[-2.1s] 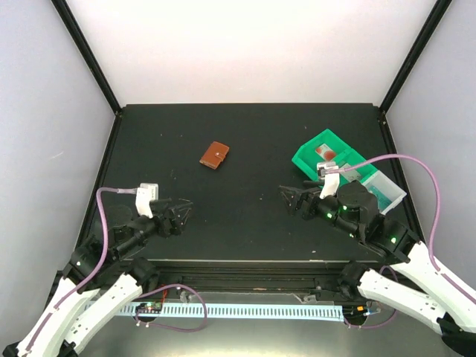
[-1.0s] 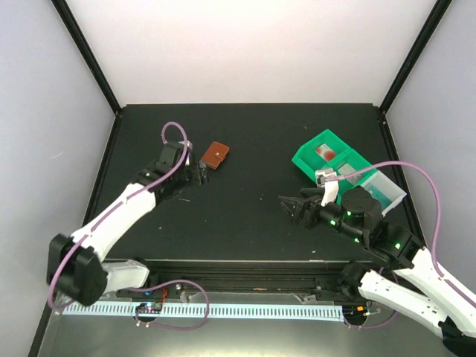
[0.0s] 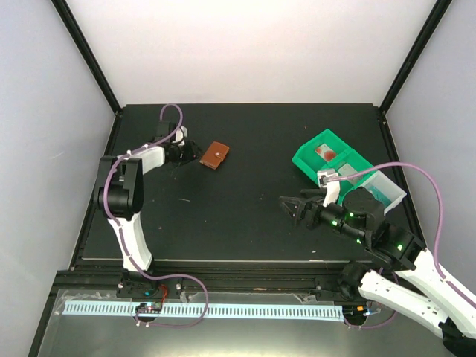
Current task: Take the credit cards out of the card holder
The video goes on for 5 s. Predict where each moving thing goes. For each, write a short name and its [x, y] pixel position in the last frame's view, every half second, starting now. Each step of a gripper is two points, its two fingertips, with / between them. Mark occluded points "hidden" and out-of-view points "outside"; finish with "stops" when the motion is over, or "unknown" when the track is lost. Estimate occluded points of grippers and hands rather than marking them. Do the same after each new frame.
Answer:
brown leather card holder: [214, 155] [214, 155] [215, 154] [216, 154] [216, 154] [217, 154] [220, 165] [224, 182] [237, 214] [241, 226] [243, 229]
left gripper: [197, 144]/[202, 153] [201, 149]/[205, 155] [200, 156]/[203, 160] [205, 159]/[206, 164] [207, 154]/[209, 158] [209, 155]/[211, 160] [212, 168]/[213, 173] [214, 185]/[216, 190] [227, 217]/[228, 222] [231, 229]/[232, 234] [233, 230]/[234, 236]
right gripper: [279, 197]/[293, 222] [278, 198]/[293, 222] [278, 200]/[292, 225] [276, 204]/[290, 229] [277, 206]/[290, 230] [277, 206]/[290, 230] [277, 207]/[290, 230] [278, 209]/[289, 230] [271, 215]/[277, 226] [257, 223]/[260, 232] [244, 225]/[244, 233]

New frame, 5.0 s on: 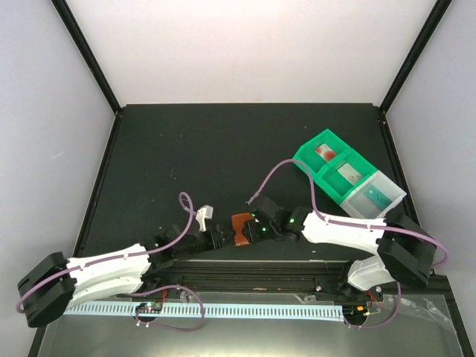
brown leather card holder: [243, 229] [245, 229] [244, 229] [242, 229] [241, 229] [237, 229] [234, 230] [230, 230] [227, 230] [231, 232] [237, 232]
left gripper: [234, 231]/[234, 236] [220, 227]/[214, 238] [221, 231]/[218, 240] [224, 234]/[222, 241] [226, 237]/[227, 242] [226, 235]/[227, 240] [226, 233]/[226, 238] stops
right gripper: [243, 225]/[242, 234] [240, 221]/[245, 236] [242, 221]/[245, 235] [244, 222]/[246, 233] [246, 222]/[247, 232] [245, 224]/[245, 232] [243, 225]/[244, 232] [240, 225]/[241, 231] [235, 223]/[236, 228] [246, 221]/[247, 226] [262, 226]/[262, 230]

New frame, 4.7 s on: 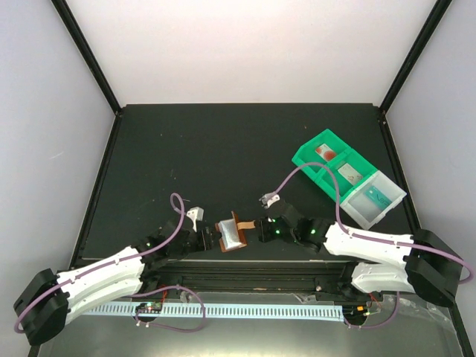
brown leather card holder: [231, 232] [241, 232] [246, 232] [251, 232] [253, 232] [254, 232] [254, 232] [250, 232] [246, 233] stops
left gripper: [221, 233]/[222, 237] [222, 233]/[223, 237] [227, 232]/[228, 236] [232, 231]/[233, 235] [234, 230]/[235, 234] [236, 229]/[236, 233] [237, 227]/[237, 232] [238, 226]/[238, 230] [238, 225]/[238, 228] [242, 223]/[242, 227] [252, 222]/[252, 226]
right gripper: [254, 222]/[255, 227] [267, 228]/[267, 233] [273, 231]/[274, 236] [274, 232]/[274, 237] [271, 230]/[271, 235] [265, 227]/[265, 232] [263, 227]/[263, 232] [264, 230]/[265, 235] stops

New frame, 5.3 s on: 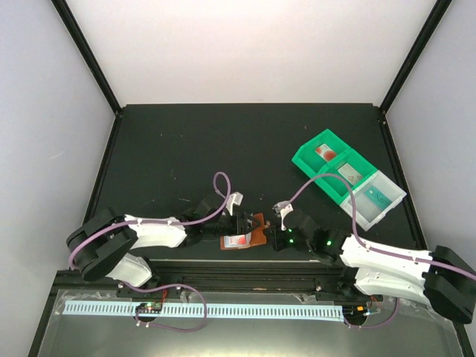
left gripper: [260, 221]/[260, 225] [264, 219]/[263, 225] [262, 215]/[260, 221] [242, 222]/[241, 226] [231, 229]/[231, 233] [227, 232]/[227, 236] [227, 231]/[227, 235] [232, 232]/[232, 235] stops
right gripper: [263, 230]/[264, 234] [257, 233]/[257, 237] [259, 236]/[259, 240] [258, 235]/[258, 238] [252, 233]/[252, 237] [244, 232]/[245, 236] stops

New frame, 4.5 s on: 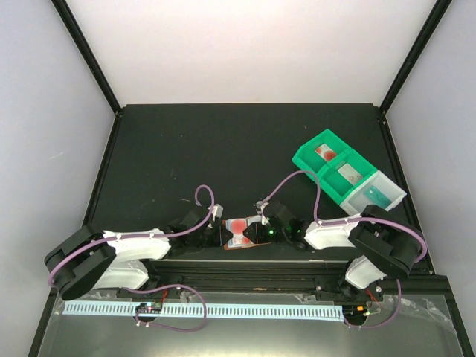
red and white credit card: [239, 232] [240, 232] [241, 231] [246, 231] [251, 230] [254, 228] [254, 225] [251, 224] [248, 226] [244, 227] [243, 246]
left gripper: [233, 234]/[233, 237] [233, 233]/[233, 237] [234, 233]/[234, 237] [234, 233]/[234, 237] [234, 232]/[234, 236] [237, 230]/[237, 234] [240, 228]/[240, 232] [241, 227]/[241, 231] [240, 228]/[240, 231] [240, 228]/[240, 232] [237, 245]/[237, 249]
right gripper: [243, 231]/[244, 235] [245, 231]/[246, 235] [247, 230]/[248, 234] [252, 230]/[253, 234] [258, 230]/[258, 234] [260, 228]/[261, 232] [260, 224]/[262, 230] [261, 220]/[263, 227] [263, 219]/[265, 225] [265, 218]/[267, 223] [264, 221]/[263, 231]

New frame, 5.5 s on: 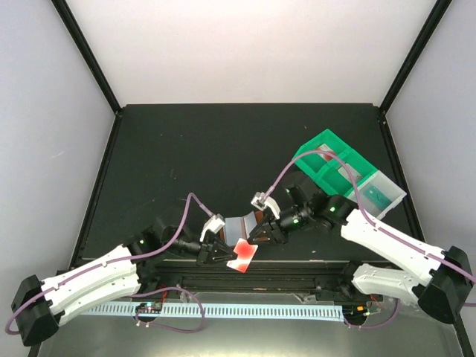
red and white credit card: [242, 255] [241, 258] [241, 259] [241, 249] [241, 228] [261, 188] [300, 156] [325, 151] stops
left gripper: [237, 254]/[237, 258] [236, 257]/[235, 261] [236, 258]/[235, 261] [236, 248]/[235, 251] [235, 230]/[234, 235] [225, 211]/[222, 220] [229, 218]/[223, 230] stops
right gripper: [249, 235]/[248, 242] [246, 240]/[246, 246] [245, 240]/[246, 245] [245, 231]/[247, 235] [247, 214]/[249, 219] [269, 180]/[272, 185] [307, 152]/[307, 159] [326, 147]/[327, 153] [326, 146]/[328, 152] [324, 144]/[328, 152] [323, 142]/[328, 152]

